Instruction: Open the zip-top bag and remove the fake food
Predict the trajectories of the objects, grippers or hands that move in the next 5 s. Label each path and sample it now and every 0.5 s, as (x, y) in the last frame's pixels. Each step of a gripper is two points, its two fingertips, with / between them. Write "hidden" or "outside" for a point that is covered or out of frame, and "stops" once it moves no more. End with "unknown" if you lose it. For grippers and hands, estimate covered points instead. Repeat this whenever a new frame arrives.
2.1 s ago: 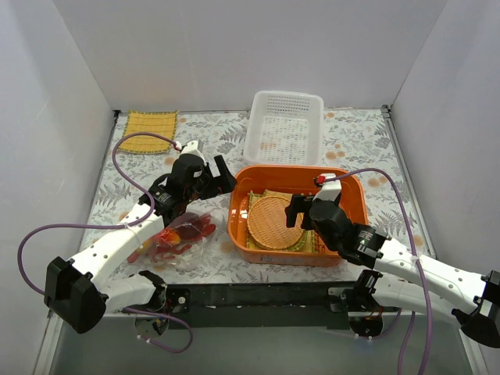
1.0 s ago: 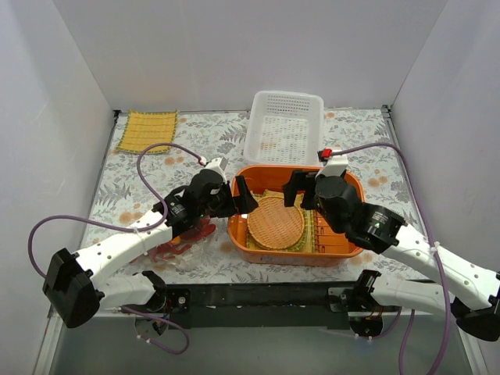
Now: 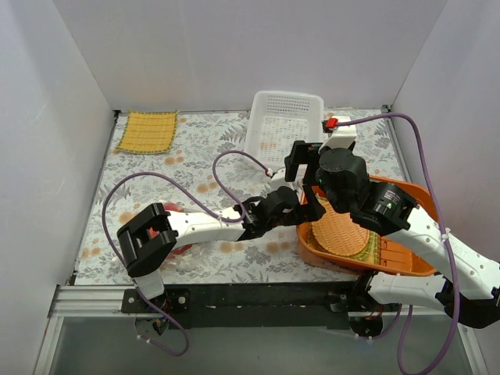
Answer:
orange plastic tub: (369, 224) (376, 225) (378, 224) stops
clear zip-top bag: (172, 238) (172, 238) (172, 238) (172, 238) (174, 237) (186, 235) (187, 230) stops
orange toy mango: (146, 237) (146, 237) (146, 237) (146, 237) (152, 234) (181, 219) (186, 203) (186, 203) (188, 204) (191, 206) (193, 208)
red toy lobster: (173, 242) (173, 242) (173, 242) (173, 242) (176, 240) (185, 234) stops
crimson round toy fruit: (170, 213) (170, 213) (170, 213) (170, 213) (176, 214) (207, 221) (210, 227) (210, 227) (211, 228) (213, 231) (214, 234)
red toy tomato: hidden hidden hidden (168, 235) (169, 234) (176, 227) (181, 219) (181, 218) (182, 218) (184, 221) (185, 223)
dark purple toy fruit: hidden hidden (187, 226) (187, 226) (189, 228) (195, 237) (190, 241) stops
robot's left gripper: (301, 215)/(325, 211) (309, 221)/(334, 217) (264, 208)/(288, 200) (170, 194)/(189, 173) (158, 211)/(175, 192) (208, 208)/(227, 195) (178, 183)/(195, 166) (148, 189)/(163, 171) (161, 183)/(175, 171) (174, 179)/(175, 179) (170, 156)/(177, 152)
robot's right gripper: (286, 158)/(318, 157) (286, 161)/(317, 159) (282, 169)/(312, 165) (228, 213)/(251, 203) (208, 226)/(227, 214) (222, 222)/(242, 211) (225, 209)/(244, 201) (215, 208)/(231, 203) (214, 211)/(230, 205) (214, 211)/(230, 206) (210, 198)/(226, 190)

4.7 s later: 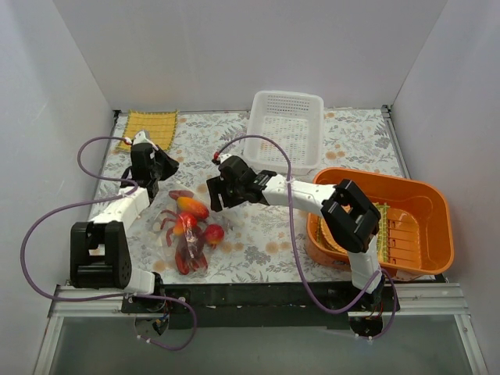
clear zip-top bag: (190, 232) (190, 232) (190, 232) (192, 231) (195, 225) (200, 219) stops
orange toy mango: (193, 208) (193, 208) (193, 208) (197, 208) (202, 202) (212, 206) (216, 213) stops
red toy lobster: (184, 233) (184, 233) (184, 233) (186, 232) (189, 223) (192, 214) stops
red toy tomato: (185, 223) (185, 223) (185, 223) (189, 223) (191, 217) (194, 218) (196, 222) stops
robot's left gripper: (177, 163)/(177, 162) (166, 167)/(179, 159) (172, 187)/(185, 179) (177, 188)/(181, 187) (188, 175)/(188, 175) (199, 163)/(199, 163) (205, 168)/(206, 168) stops
robot's right gripper: (212, 207)/(228, 201) (209, 197)/(226, 188) (211, 202)/(228, 193) (211, 205)/(227, 196) (212, 201)/(228, 190) (218, 176)/(230, 164) (212, 171)/(219, 162) (208, 167)/(214, 160) stops

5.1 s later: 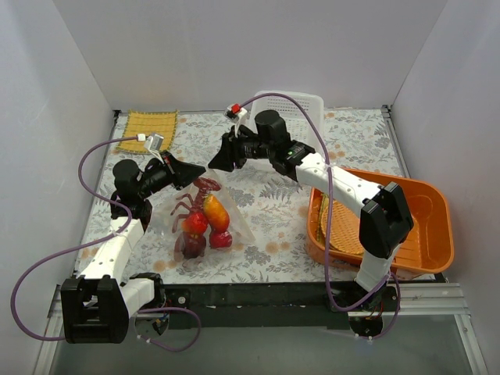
clear zip-top bag: (202, 219) (202, 219) (202, 219) (202, 219) (202, 218) (204, 209) (214, 202) (218, 199) (234, 200) (252, 209) (253, 213)
orange toy mango: (216, 213) (216, 213) (216, 213) (215, 213) (213, 213) (213, 203) (217, 194) (221, 190) (234, 188) hidden hidden
red toy lobster: (195, 215) (195, 215) (195, 215) (195, 215) (193, 215) (194, 208) (204, 200) (207, 196) (232, 202) (253, 214) (255, 220)
crimson round toy fruit: (220, 238) (220, 239) (220, 239) (220, 240) (219, 240) (222, 230) (233, 220) (236, 216) (245, 215) (250, 219) (249, 223)
red toy tomato: (195, 223) (195, 223) (195, 223) (195, 223) (193, 222) (194, 214) (203, 207) (207, 203) (222, 201) hidden hidden
dark purple toy fruit: (193, 245) (193, 245) (193, 245) (192, 245) (191, 244) (196, 236) (209, 226) (213, 221) (228, 221) (243, 224) (244, 227)
robot's left gripper: (205, 168)/(205, 168) (205, 169)/(205, 169) (205, 168)/(205, 169) (205, 168)/(205, 168) (202, 166)/(202, 166) (194, 159)/(195, 159) (189, 154)/(189, 154) (191, 148)/(192, 148) (195, 145)/(197, 144) (189, 155)/(195, 149) (229, 164)/(241, 159)
robot's right gripper: (209, 164)/(213, 159) (207, 164)/(211, 159) (205, 164)/(208, 160) (206, 165)/(207, 164) (209, 167)/(209, 166) (219, 179)/(219, 179) (242, 191)/(242, 191) (261, 203)/(261, 203) (264, 197)/(264, 197) (245, 200)/(245, 200) (242, 209)/(242, 209)

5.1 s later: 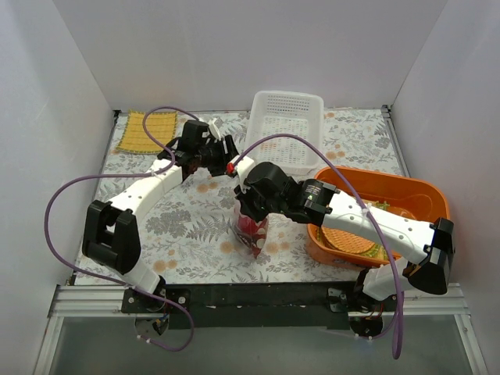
clear zip-top bag: (251, 214) (250, 213) (234, 199) (229, 192) (229, 191) (228, 190) (222, 192) (214, 197) stops
orange toy mango: hidden hidden (236, 181) (234, 184) (235, 185) (238, 182) (237, 176) (251, 155) (268, 139) (279, 141) (289, 125)
red toy lobster: (254, 220) (254, 220) (235, 201) (231, 193) (230, 192) (229, 189) (222, 192) (213, 198) stops
crimson round toy fruit: (248, 223) (249, 223) (242, 215) (236, 213) (235, 213) (233, 209) (227, 211) (222, 213) stops
red toy tomato: hidden hidden (224, 190) (216, 185) (216, 184) (219, 179) (212, 182) (198, 189) (195, 192) (197, 191) (198, 189)
dark purple toy fruit: (244, 228) (244, 227) (224, 214) (214, 208) (214, 206) (214, 201) (208, 204) (200, 212) (197, 216) (198, 215) (199, 213)
robot's left gripper: (235, 171)/(247, 167) (242, 174)/(242, 174) (236, 158)/(237, 158) (233, 159)/(234, 159) (235, 160)/(236, 160) (239, 157)/(239, 157) (227, 158)/(227, 158) (214, 161)/(214, 160) stops
robot's right gripper: (242, 209)/(242, 209) (243, 208)/(244, 208) (244, 205)/(253, 197) (249, 169)/(258, 165) (238, 179)/(251, 175) (227, 185)/(243, 182) (231, 186)/(241, 184) (241, 175)/(252, 173) (266, 137)/(278, 136) (267, 135)/(287, 133) (230, 175)/(245, 169)

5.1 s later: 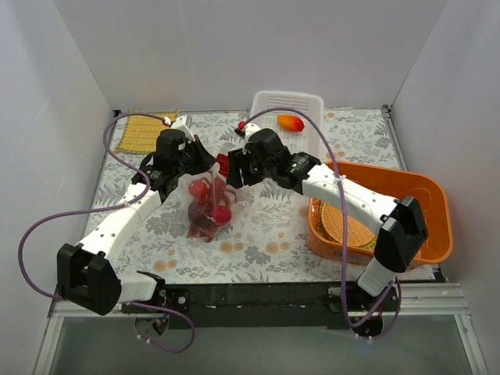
clear zip-top bag: (213, 198) (213, 198) (214, 198) (215, 198) (208, 201) (201, 202) (205, 202) stops
red toy lobster: (212, 198) (213, 199) (215, 199) (215, 198) (208, 204) (203, 207) (204, 205) stops
crimson round toy fruit: (221, 215) (221, 217) (222, 217) (223, 214) (212, 216) (202, 217) (208, 221) (210, 225) (212, 226) stops
red toy tomato: (198, 189) (201, 189) (204, 189) (205, 186) (206, 187) (208, 188) (211, 188) stops
dark purple toy fruit: (199, 213) (200, 213) (201, 213) (202, 209) (194, 207) (188, 204) (196, 203) (199, 205) stops
robot's left gripper: (215, 159)/(215, 159) (219, 162)/(220, 162) (220, 162)/(220, 162) (222, 158)/(222, 158) (223, 160)/(224, 160) (201, 171)/(206, 168) (200, 213)/(200, 213) (202, 218)/(203, 218) (201, 219)/(201, 218) (204, 234)/(204, 234) (206, 234)/(207, 233)
robot's right gripper: (228, 180)/(242, 175) (224, 202)/(237, 198) (233, 185)/(249, 180) (227, 187)/(239, 185) (220, 208)/(233, 204) (220, 209)/(231, 206) (220, 212)/(231, 211) (215, 215)/(227, 214) (227, 217)/(231, 216) (220, 219)/(230, 217) (209, 226)/(222, 222)

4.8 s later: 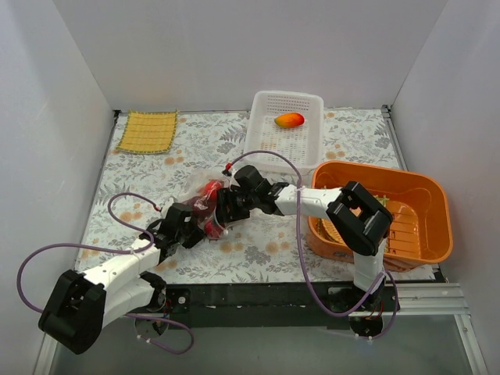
clear zip-top bag: (206, 204) (204, 204) (204, 203) (213, 199) (216, 199) (213, 200) (211, 199) (215, 198) stops
red toy lobster: (206, 203) (205, 204) (206, 204) (213, 203) (216, 201) stops
crimson round toy fruit: (214, 228) (215, 229) (217, 228) (226, 222) (228, 223) (222, 224) (222, 223) (228, 219) (239, 213) (241, 210) (238, 215)
red toy tomato: (213, 190) (211, 190) (212, 190) (223, 184) (225, 185) (221, 188) (221, 188) (227, 186) (230, 185) (229, 185) (227, 187)
dark purple toy fruit: (199, 206) (198, 207) (199, 206) (206, 201) (208, 200) (204, 199) (202, 199) stops
robot's left gripper: (206, 234)/(206, 234) (207, 233)/(207, 233) (204, 233)/(205, 232) (203, 233)/(203, 233) (206, 212)/(207, 211) (206, 221)/(206, 221) (206, 221)/(206, 220) (205, 220)/(206, 220) (205, 220)/(205, 220) (200, 222)/(200, 222) (197, 224)/(198, 224)
robot's right gripper: (212, 223)/(225, 221) (208, 229)/(222, 224) (214, 227)/(223, 223) (225, 219)/(235, 215) (223, 224)/(234, 219) (219, 228)/(232, 221) (215, 227)/(228, 221) (224, 220)/(237, 216) (236, 214)/(249, 210) (251, 205)/(255, 204) (234, 214)/(248, 208)

